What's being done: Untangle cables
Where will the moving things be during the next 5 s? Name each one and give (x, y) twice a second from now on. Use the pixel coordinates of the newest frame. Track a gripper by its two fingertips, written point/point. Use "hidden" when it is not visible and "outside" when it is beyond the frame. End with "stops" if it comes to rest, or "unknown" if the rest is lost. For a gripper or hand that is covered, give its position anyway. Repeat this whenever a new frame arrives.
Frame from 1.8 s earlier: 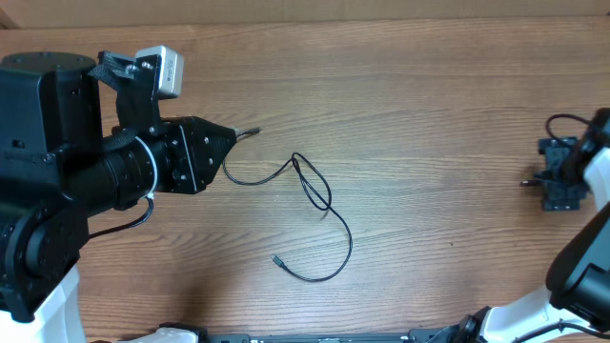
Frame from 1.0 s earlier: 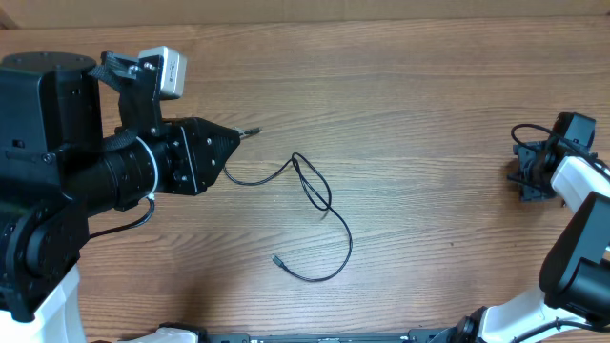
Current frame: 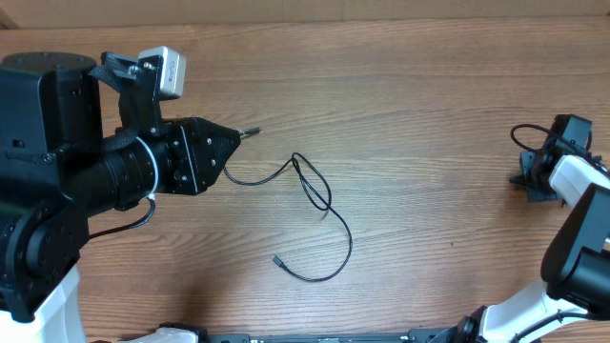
robot's left gripper: (224, 139)/(238, 138) (225, 140)/(240, 138) (227, 141)/(242, 139) (227, 141)/(242, 139) (218, 137)/(234, 136) (210, 135)/(229, 134) (207, 135)/(232, 134) stops
robot's right gripper: (532, 178)/(532, 179) (583, 174)/(584, 174) outside outside (511, 54)/(532, 55) (377, 132)/(408, 118) (333, 201)/(364, 183) (302, 225)/(336, 202) (298, 240)/(330, 222) (290, 232)/(320, 215) (287, 220)/(317, 203)

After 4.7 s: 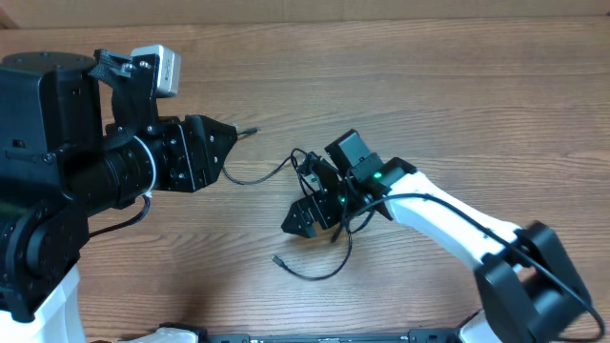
thin black cable: (299, 196) (299, 184) (299, 172) (300, 167) (301, 165) (302, 164) (303, 160) (323, 159) (356, 127) (338, 140) (328, 152)
robot's left gripper: (204, 135)/(235, 134) (203, 135)/(237, 134) (202, 135)/(237, 134) (201, 134)/(239, 134) (201, 134)/(240, 133) (201, 134)/(240, 133) (203, 131)/(243, 129) (211, 122)/(249, 119) (239, 122)/(271, 117) (263, 109)/(289, 115) (294, 123)/(303, 128)
robot's right gripper: (286, 229)/(316, 212) (297, 214)/(327, 199) (297, 185)/(327, 166) (292, 166)/(321, 146) (298, 164)/(315, 152) (306, 167)/(306, 167) (290, 136)/(290, 136) (337, 109)/(338, 109) (376, 93)/(376, 93) (370, 104)/(370, 104) (360, 105)/(360, 105)

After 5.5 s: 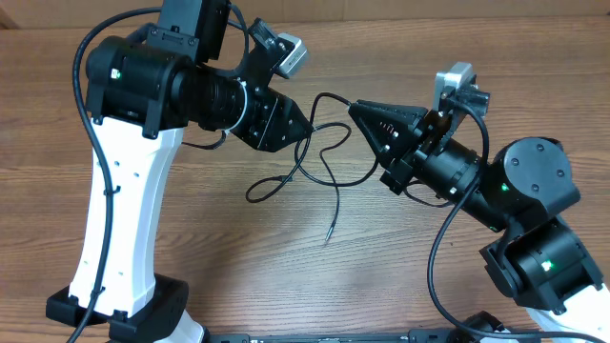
thin black cable: (317, 165) (322, 161) (325, 157) (327, 152) (330, 145) (330, 139) (330, 133) (329, 133) (327, 136) (355, 133) (404, 127)
robot's left gripper: (295, 122)/(311, 131) (299, 121)/(313, 128) (300, 121)/(315, 129) (301, 121)/(316, 129) (306, 122)/(320, 130) (314, 126)/(314, 126) (312, 126)/(312, 126) (309, 126)/(309, 126) (308, 126)/(309, 126) (316, 131)/(317, 131) (322, 134)/(323, 135)
robot's right gripper: (355, 107)/(355, 107) (355, 107)/(355, 107) (359, 102)/(359, 102) (363, 97)/(363, 97) (361, 89)/(361, 89) (362, 84)/(362, 84) (385, 67)/(385, 67) (465, 58)/(465, 58) (396, 87)/(439, 80) (371, 110)/(371, 110) (444, 80)/(444, 80)

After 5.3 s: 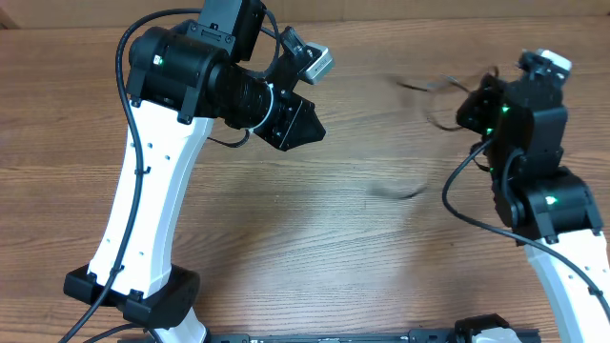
thin black cable: (434, 124) (440, 143) (376, 155) (363, 129) (359, 136) (387, 124) (422, 107) (457, 91) (529, 93) (548, 124) (562, 143)
robot's left gripper: (321, 134)/(323, 135) (320, 134)/(323, 135) (334, 117)/(336, 118) (349, 108)/(350, 110) (371, 112)/(373, 113) (367, 131)/(368, 132) (355, 137)/(357, 138) (314, 131)/(320, 133) (303, 155)/(309, 157) (307, 154)/(313, 156) (324, 160)/(330, 163)
robot's right gripper: (488, 85)/(488, 85) (439, 85)/(439, 85) (395, 97)/(395, 97) (395, 74)/(395, 74) (376, 63)/(377, 63) (385, 49)/(385, 49) (455, 5)/(455, 5) outside outside outside outside

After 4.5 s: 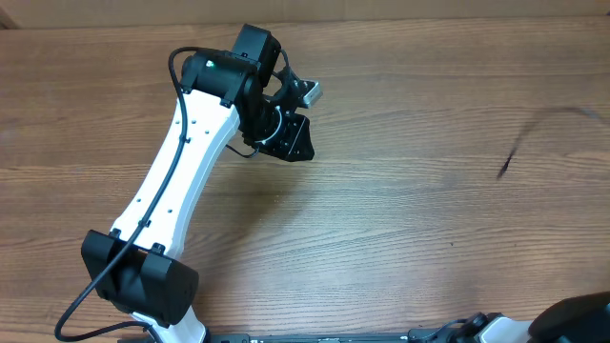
thin black cable: (548, 124) (562, 143) (570, 154) (560, 158) (553, 160) hidden hidden hidden hidden hidden hidden
robot's left gripper: (307, 154)/(313, 156) (324, 160)/(330, 163) (328, 164)/(334, 165) (340, 170)/(347, 171) (348, 170)/(355, 171) (348, 170)/(354, 171) (347, 174)/(353, 174) (350, 183)/(356, 184) (358, 181)/(364, 182) (335, 156)/(341, 157) (217, 124)/(218, 124)
robot's right gripper: outside outside outside (518, 120)/(532, 162) (512, 139)/(532, 178) (513, 163)/(525, 183) (525, 162)/(525, 162) outside outside (604, 50)/outside (377, 56)/(431, 44)

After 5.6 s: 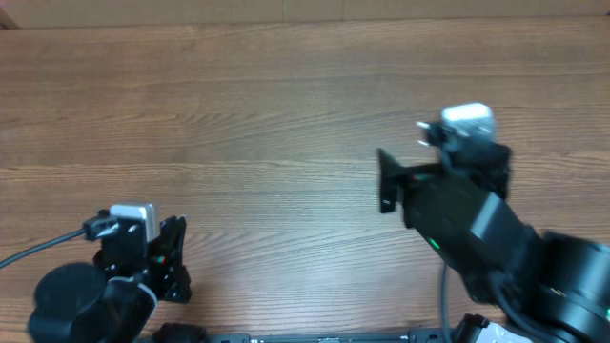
robot's left gripper: (179, 220)/(183, 220) (154, 210)/(214, 211) (153, 219)/(213, 218) (115, 168)/(186, 167) (83, 172)/(162, 170) (112, 192)/(181, 191) (136, 190)/(195, 186) (148, 203)/(201, 200) stops
robot's right gripper: (391, 155)/(465, 146) (414, 152)/(489, 153) (380, 167)/(450, 162) (367, 167)/(435, 161) stops

